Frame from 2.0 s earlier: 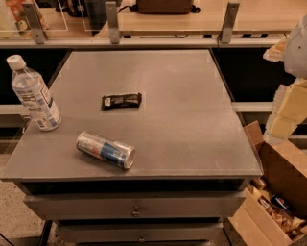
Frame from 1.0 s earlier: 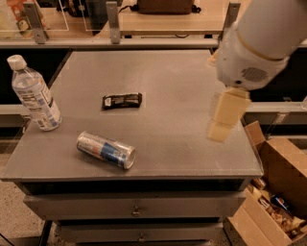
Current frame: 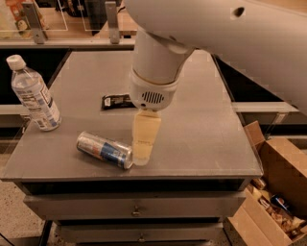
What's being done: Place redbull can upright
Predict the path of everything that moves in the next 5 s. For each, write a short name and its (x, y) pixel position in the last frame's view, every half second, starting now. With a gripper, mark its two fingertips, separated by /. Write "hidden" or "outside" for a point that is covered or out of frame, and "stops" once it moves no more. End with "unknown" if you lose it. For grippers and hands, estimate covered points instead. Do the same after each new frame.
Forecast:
blue and silver Red Bull can: (106, 150) (106, 150) (106, 150) (106, 150) (106, 150) (106, 150) (106, 150) (106, 149) (106, 147) (104, 143) (103, 139)
robot gripper with yellow fingers: (140, 163)/(146, 86) (118, 171)/(125, 93) (101, 180)/(110, 103) (95, 181)/(106, 106) (90, 182)/(102, 110) (91, 178)/(107, 109) (94, 176)/(111, 109) (97, 173)/(112, 117) (103, 162)/(110, 135) (102, 155)/(107, 133) (100, 151)/(106, 130)

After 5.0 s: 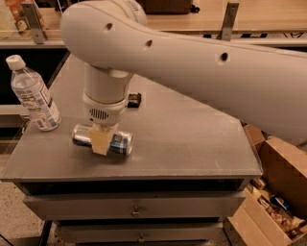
blue and silver Red Bull can: (103, 139) (112, 127) (120, 119) (136, 112) (151, 106) (163, 102) (167, 102) (169, 104) (172, 104) (175, 106) (178, 107)
robot gripper with yellow fingers: (100, 151)/(106, 130) (109, 140)/(115, 119) (117, 130)/(123, 110) (131, 124)/(138, 104) (146, 119)/(152, 98) (157, 115)/(163, 94) (162, 115)/(167, 94) (163, 116)/(169, 96) (165, 117)/(172, 98) (167, 118)/(175, 99) (170, 119)/(178, 101)

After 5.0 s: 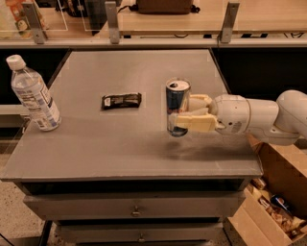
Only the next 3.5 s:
blue and silver Red Bull can: (178, 107) (184, 108) (191, 109) (198, 109) (203, 111) (206, 113) (207, 116) (207, 116)
robot gripper with yellow fingers: (170, 119)/(178, 101) (176, 120)/(185, 102) (183, 120)/(192, 103) (189, 121)/(199, 104) (194, 123)/(204, 105) (199, 129)/(209, 104) (208, 145)/(214, 99) (216, 150)/(219, 97)

